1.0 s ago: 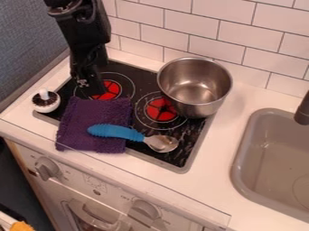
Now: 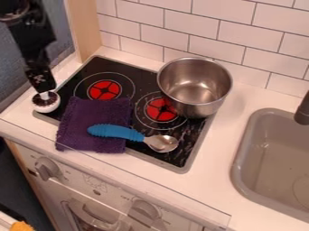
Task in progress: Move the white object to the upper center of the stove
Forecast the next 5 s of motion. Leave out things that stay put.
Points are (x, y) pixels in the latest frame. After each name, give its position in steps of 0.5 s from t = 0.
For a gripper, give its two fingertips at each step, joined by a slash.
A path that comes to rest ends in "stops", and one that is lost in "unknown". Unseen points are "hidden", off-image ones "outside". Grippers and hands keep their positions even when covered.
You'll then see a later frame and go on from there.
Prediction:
white toy mushroom: (46, 101) (46, 101) (46, 101) (45, 100) (45, 99) (48, 95) (52, 63) (106, 46) (135, 61) (143, 71) (150, 72)
black robot gripper: (47, 92)/(42, 84) (38, 102)/(34, 92) (40, 117)/(34, 103) (47, 117)/(40, 103) (49, 114)/(43, 103) (52, 108)/(46, 98) (60, 74)/(54, 66) (111, 57)/(106, 48) (140, 73)/(136, 64) (144, 83)/(140, 74) (144, 87)/(141, 75)

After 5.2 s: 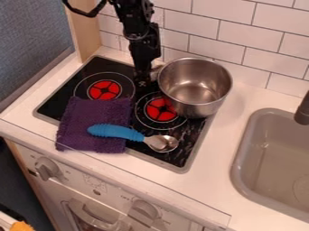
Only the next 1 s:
white toy mushroom: (153, 73) (157, 74) (160, 72)
black robot gripper: (144, 88)/(142, 76) (142, 69)/(138, 58) (131, 41)/(125, 28)

